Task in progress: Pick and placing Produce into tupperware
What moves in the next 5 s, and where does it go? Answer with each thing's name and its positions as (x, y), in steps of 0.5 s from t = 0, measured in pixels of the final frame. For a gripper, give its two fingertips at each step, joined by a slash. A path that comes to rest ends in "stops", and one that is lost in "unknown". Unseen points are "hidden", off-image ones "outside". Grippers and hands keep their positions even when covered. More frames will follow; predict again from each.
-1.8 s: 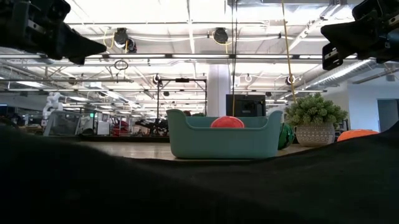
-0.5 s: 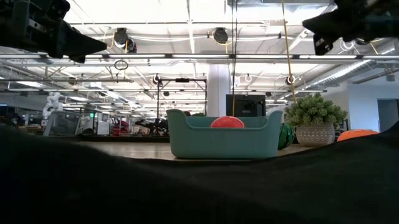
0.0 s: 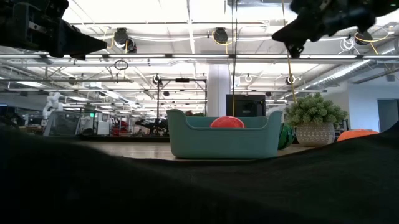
robot's left gripper: (107, 45)/(106, 45) (106, 46)/(106, 46) (106, 47)/(106, 47) (106, 51)/(105, 50) (106, 51)/(105, 51) (106, 51)/(105, 51) (106, 51)/(105, 51) (105, 55)/(104, 54) stops
robot's right gripper: (274, 37)/(274, 37) (259, 56)/(259, 56) (258, 71)/(258, 71) (268, 79)/(265, 79) (280, 89)/(260, 87) (287, 108)/(258, 97) (291, 115)/(261, 105) (288, 122)/(259, 111) (287, 127)/(259, 119) (287, 139)/(260, 131) (289, 144)/(260, 136)

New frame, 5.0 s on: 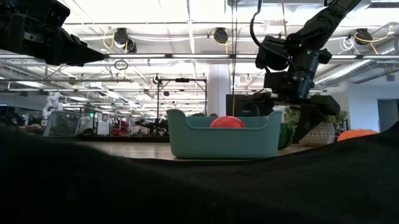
green striped toy watermelon: (281, 136) (279, 136) (277, 129) (272, 99) (267, 68) (267, 40) (270, 25) (257, 30) (233, 46) (211, 65) (202, 85)
robot's right gripper: (289, 144)/(260, 136) (285, 144)/(263, 137) (282, 138)/(261, 131) (265, 100)/(249, 95) (261, 72)/(250, 73) (268, 37)/(259, 46) (273, 13)/(261, 31) (254, 11)/(244, 30) (228, 18)/(218, 37) (208, 54)/(199, 69) (200, 82)/(188, 91)

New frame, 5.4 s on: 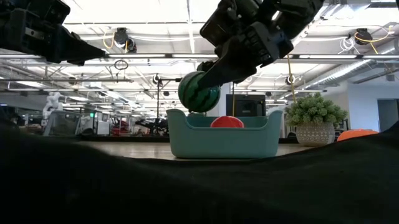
green striped toy watermelon: (199, 92) (199, 97) (198, 94) (198, 106) (198, 118) (203, 123) (204, 126) (204, 126) (202, 129) (197, 132) (195, 132)
red round toy fruit: (228, 133) (228, 133) (228, 133) (237, 133) (246, 132) stops
robot's right gripper: (198, 84)/(185, 93) (200, 97)/(184, 94) (200, 95)/(182, 89) (199, 119)/(179, 108) (197, 119)/(181, 113) (203, 126)/(185, 119) (205, 128)/(189, 123) (205, 128)/(189, 123) (206, 128)/(188, 123) (204, 123)/(188, 118) (200, 87)/(189, 86)

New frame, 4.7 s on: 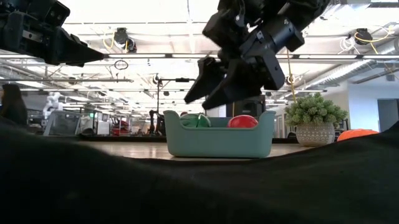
robot's right gripper: (202, 107)/(187, 102) (200, 74)/(193, 75) (212, 48)/(211, 49) (225, 23)/(225, 23) outside (268, 11)/(268, 11) (296, 18)/(296, 18) (317, 36)/(317, 36) (331, 54)/(331, 54) (341, 67)/(341, 67) (360, 84)/(346, 96)

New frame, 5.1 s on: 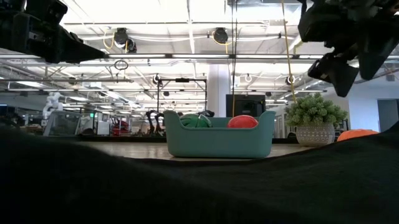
orange toy fruit: (359, 143) (359, 143) (359, 143) (359, 143) (359, 143) (359, 143) (359, 143) (355, 143) (353, 143) (353, 143) (352, 136)
robot's right gripper: (362, 81)/(342, 97) (366, 76)/(331, 99) (371, 99)/(334, 116) (373, 122)/(337, 132) (374, 129)/(338, 138) (377, 145)/(345, 153) (374, 153)/(342, 159) (366, 157)/(334, 156) (373, 158)/(336, 156) (362, 157)/(337, 154) (368, 153)/(341, 153)

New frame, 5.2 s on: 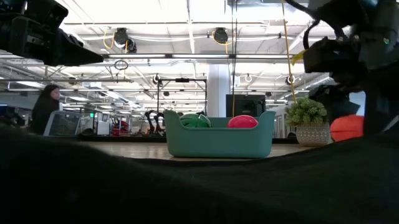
orange toy fruit: (352, 131) (329, 88) (313, 43) (294, 21) (269, 20) (240, 14) (220, 23) (219, 55) (225, 85) (219, 93) (221, 100)
robot's right gripper: (362, 141)/(336, 143) (338, 97)/(314, 104) (320, 44)/(301, 58) (292, 15)/(283, 28) (267, 10)/(262, 23) (238, 8)/(233, 23) (217, 2)/(210, 19) (217, 59)/(207, 70) (229, 96)/(213, 101) (216, 92)/(201, 96) (220, 105)/(208, 109)

